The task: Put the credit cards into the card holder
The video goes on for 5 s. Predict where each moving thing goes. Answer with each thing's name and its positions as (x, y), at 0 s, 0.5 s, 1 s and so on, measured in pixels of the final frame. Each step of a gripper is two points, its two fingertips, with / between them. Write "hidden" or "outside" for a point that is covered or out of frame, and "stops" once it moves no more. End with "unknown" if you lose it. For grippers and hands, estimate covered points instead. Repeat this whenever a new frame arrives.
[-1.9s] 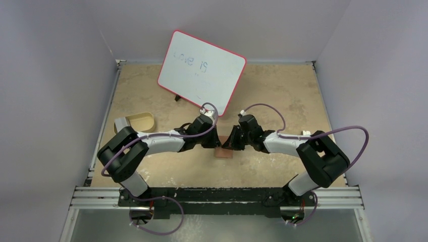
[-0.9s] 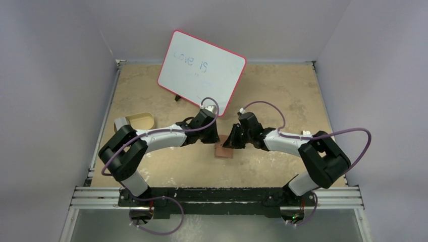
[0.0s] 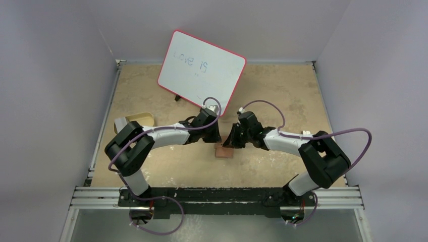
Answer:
robot's left gripper: (220, 140)/(221, 140) (221, 139)/(222, 139) (223, 140)/(224, 140) (222, 143)/(222, 143) (221, 144)/(222, 144) (223, 145)/(223, 145) (223, 146)/(224, 146) (223, 147)/(223, 147) (222, 150)/(222, 151) (219, 151)/(221, 151) (208, 140)/(211, 139)

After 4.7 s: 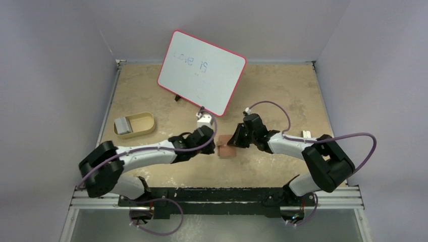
robot's left gripper: (213, 146)/(215, 146) (211, 144)/(213, 143) (216, 146)/(217, 146) (215, 146)/(217, 146) (215, 129)/(219, 128) (220, 134)/(224, 133) (219, 136)/(220, 136) stops
robot's right gripper: (228, 143)/(228, 143) (226, 136)/(227, 136) (223, 136)/(224, 137) (220, 142)/(220, 142) (220, 141)/(220, 141) (221, 142)/(221, 142) (222, 143)/(222, 143) stops

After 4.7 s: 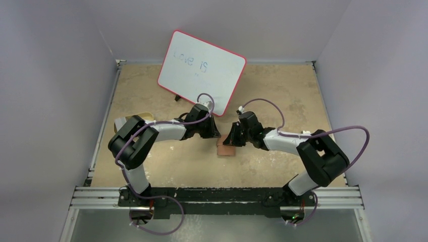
robot's left gripper: (218, 135)/(220, 135) (218, 135)/(219, 135) (218, 135)/(219, 135) (214, 134)/(217, 134) (217, 143)/(220, 143) (218, 143)/(220, 143) (218, 143)/(220, 143) (219, 139)/(222, 139) (225, 142)/(227, 142) stops

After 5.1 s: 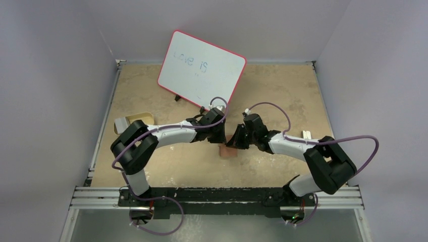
robot's left gripper: (224, 141)/(226, 141) (223, 139)/(224, 139) (223, 140)/(224, 140) (223, 140)/(224, 140) (225, 145)/(226, 145) (225, 145)/(226, 145) (225, 145)/(225, 145) (225, 145)/(225, 145) (225, 146)/(225, 146) (227, 144)/(227, 144) (213, 115)/(220, 115)
robot's right gripper: (227, 145)/(227, 145) (227, 145)/(227, 145) (228, 147)/(228, 147) (228, 147)/(228, 147) (228, 147)/(228, 147) (227, 147)/(227, 147) (227, 147)/(227, 147) (227, 146)/(227, 146) (227, 146)/(227, 146) (230, 140)/(232, 141) (237, 119)/(253, 122)

